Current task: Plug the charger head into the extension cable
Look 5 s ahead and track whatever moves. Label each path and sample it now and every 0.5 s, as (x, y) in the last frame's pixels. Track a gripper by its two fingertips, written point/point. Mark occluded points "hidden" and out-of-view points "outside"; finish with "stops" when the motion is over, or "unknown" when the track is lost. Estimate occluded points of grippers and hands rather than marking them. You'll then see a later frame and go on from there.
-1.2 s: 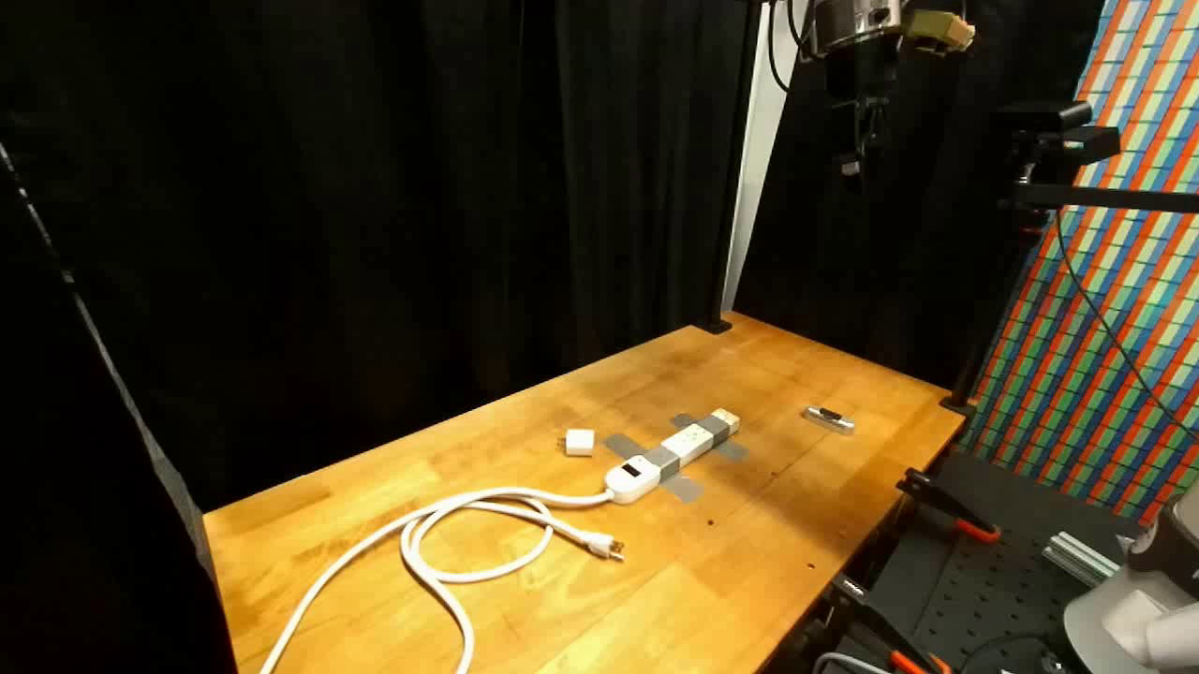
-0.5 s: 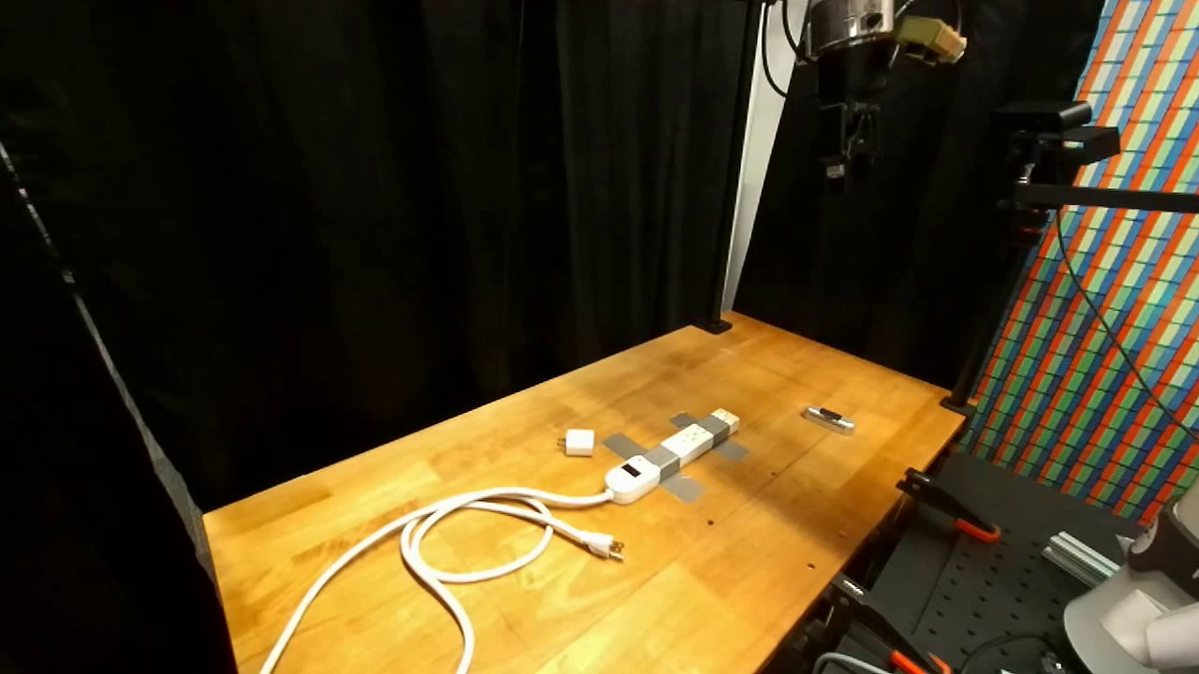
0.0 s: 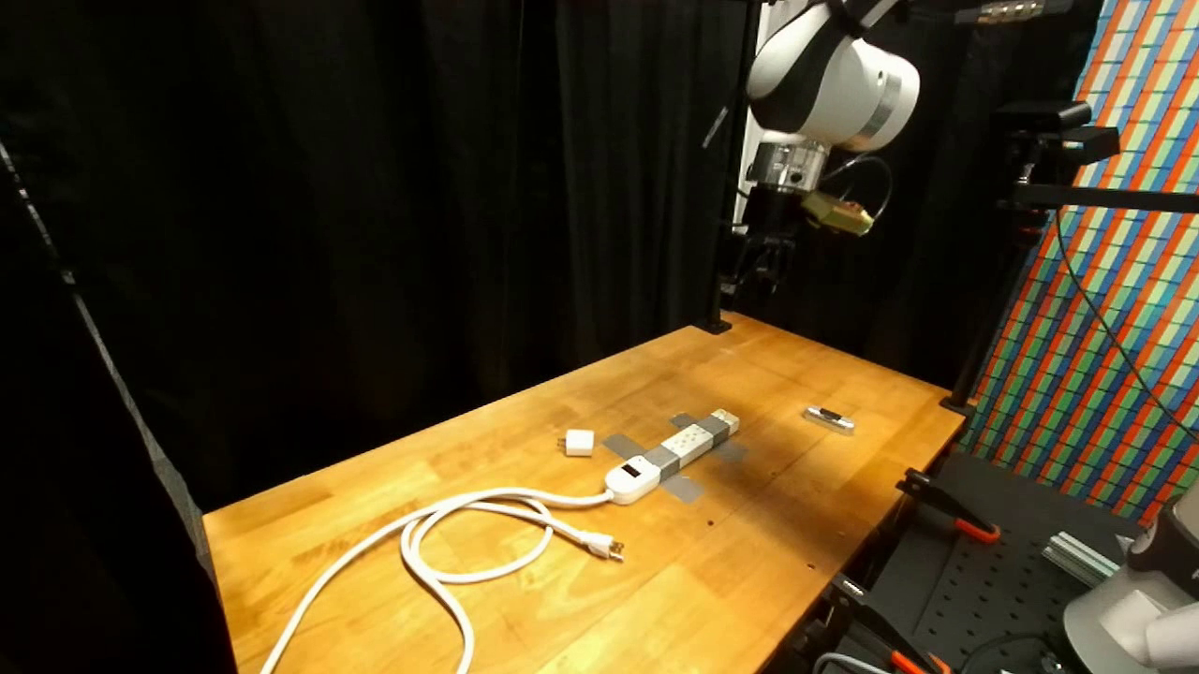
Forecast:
white charger head: (579, 442) (579, 442) (579, 442) (579, 442) (579, 442) (579, 442) (579, 442) (579, 442) (580, 442) (593, 439) (652, 411)
gripper: (764, 311)/(731, 314) (737, 359)/(708, 370) (737, 355)/(708, 367) (679, 399)/(662, 424) (623, 433)/(623, 466) (599, 422)/(596, 452) (583, 412)/(576, 445) (587, 426)/(582, 459) (584, 435)/(580, 459) (596, 436)/(594, 452) (659, 401)/(662, 416)

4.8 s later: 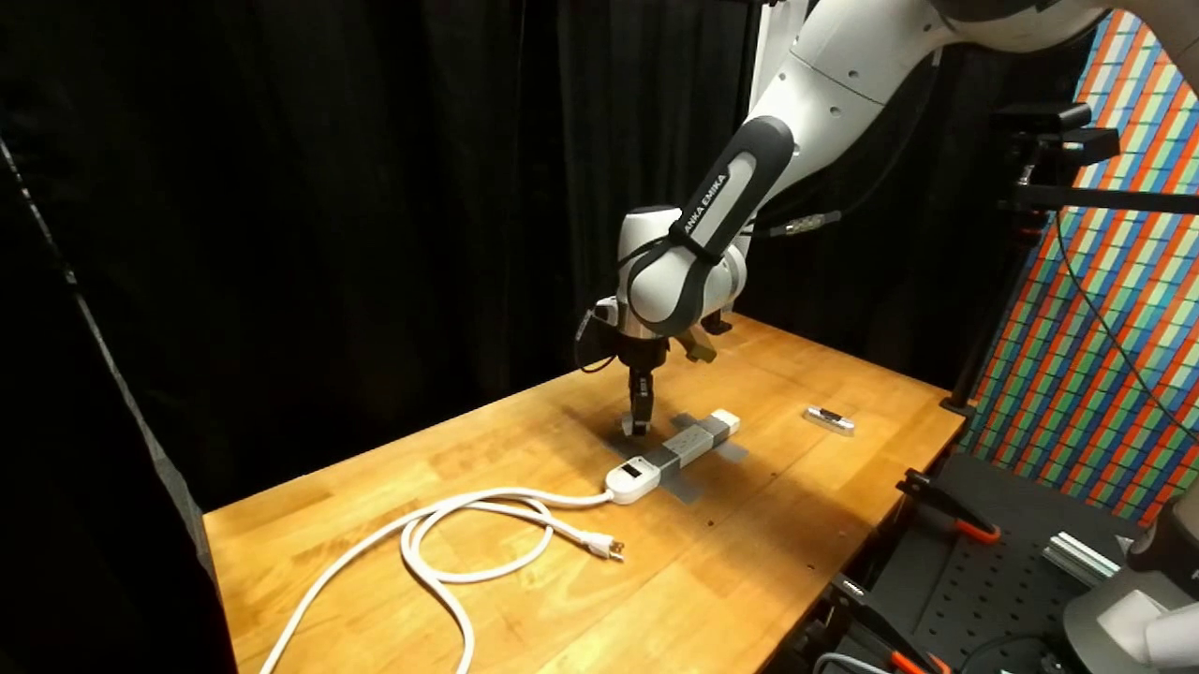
white charger head: (633, 425) (680, 393) (702, 399) (706, 414) (702, 421) (699, 427) hidden hidden hidden hidden (693, 425)
gripper: (637, 421)/(639, 436) (688, 386)/(695, 403) (702, 389)/(717, 406) (698, 413)/(716, 430) (698, 414)/(716, 431) (694, 415)/(714, 431) (691, 416)/(713, 431) (690, 419)/(711, 434) (689, 420)/(711, 435) (676, 438)/(714, 471) (669, 396)/(696, 429)

